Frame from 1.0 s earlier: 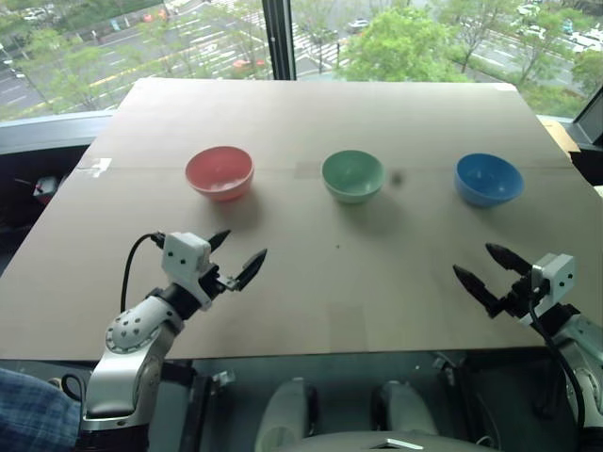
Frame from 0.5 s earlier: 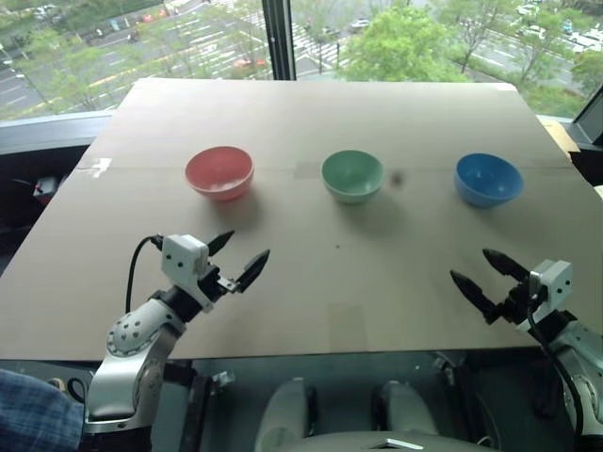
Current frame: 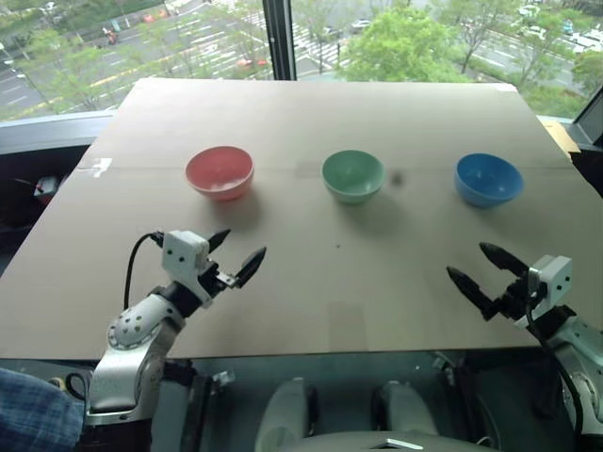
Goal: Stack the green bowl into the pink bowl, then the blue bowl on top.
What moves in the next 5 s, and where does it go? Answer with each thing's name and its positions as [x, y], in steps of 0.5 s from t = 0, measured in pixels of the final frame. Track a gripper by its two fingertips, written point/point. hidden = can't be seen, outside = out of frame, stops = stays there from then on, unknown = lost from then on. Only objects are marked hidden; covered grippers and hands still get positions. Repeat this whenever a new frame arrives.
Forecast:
pink bowl: [220, 173] [220, 173] [206, 170] [196, 167] [192, 165] [186, 165] [316, 223] [341, 244] [344, 243] stops
left gripper: [231, 229]/[267, 247] [220, 200]/[258, 216] [214, 183]/[256, 202] [206, 170]/[250, 191] [201, 174]/[226, 191] [202, 176]/[212, 186] [315, 239]/[315, 255] [340, 266]/[335, 284] [327, 241]/[327, 277] [313, 207]/[325, 250] [244, 208]/[269, 238]
right gripper: [479, 244]/[447, 266] [428, 220]/[397, 255] [419, 220]/[387, 256] [413, 219]/[380, 257] [414, 218]/[380, 255] [416, 218]/[383, 254] [430, 216]/[396, 251] [432, 215]/[398, 250] [430, 214]/[396, 250] [418, 210]/[388, 248] [404, 187]/[377, 227]

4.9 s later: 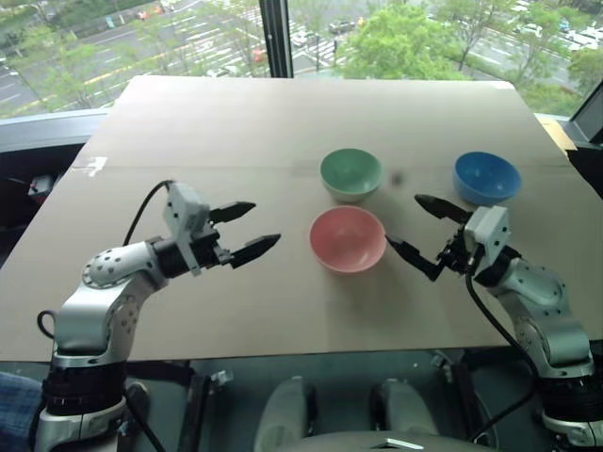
pink bowl: [348, 240] [343, 240] [334, 233] [335, 235] [333, 242] [333, 243] [337, 242] stops
green bowl: [353, 176] [345, 173] [341, 172] [342, 169] [339, 145] [337, 210] [339, 234] stops
blue bowl: [488, 180] [481, 174] [478, 171] [478, 171] [478, 171] [478, 171] [485, 173] [480, 170] [468, 164] [456, 158] [380, 187]
left gripper: [256, 204]/[281, 235] [193, 221]/[224, 247] [189, 228]/[218, 260] [198, 227]/[223, 262] [212, 221]/[234, 257] [235, 210]/[251, 247] [243, 206]/[255, 245] [254, 195]/[268, 234] [267, 187]/[281, 227] [279, 178]/[294, 221] [252, 199]/[267, 237]
right gripper: [415, 196]/[385, 235] [362, 151]/[346, 195] [333, 167]/[319, 205] [333, 175]/[325, 187] [328, 167]/[317, 179] [330, 235]/[321, 249] [333, 206]/[330, 237] [379, 173]/[368, 200] [408, 174]/[397, 194] [437, 175]/[426, 187] [380, 216]/[368, 228]

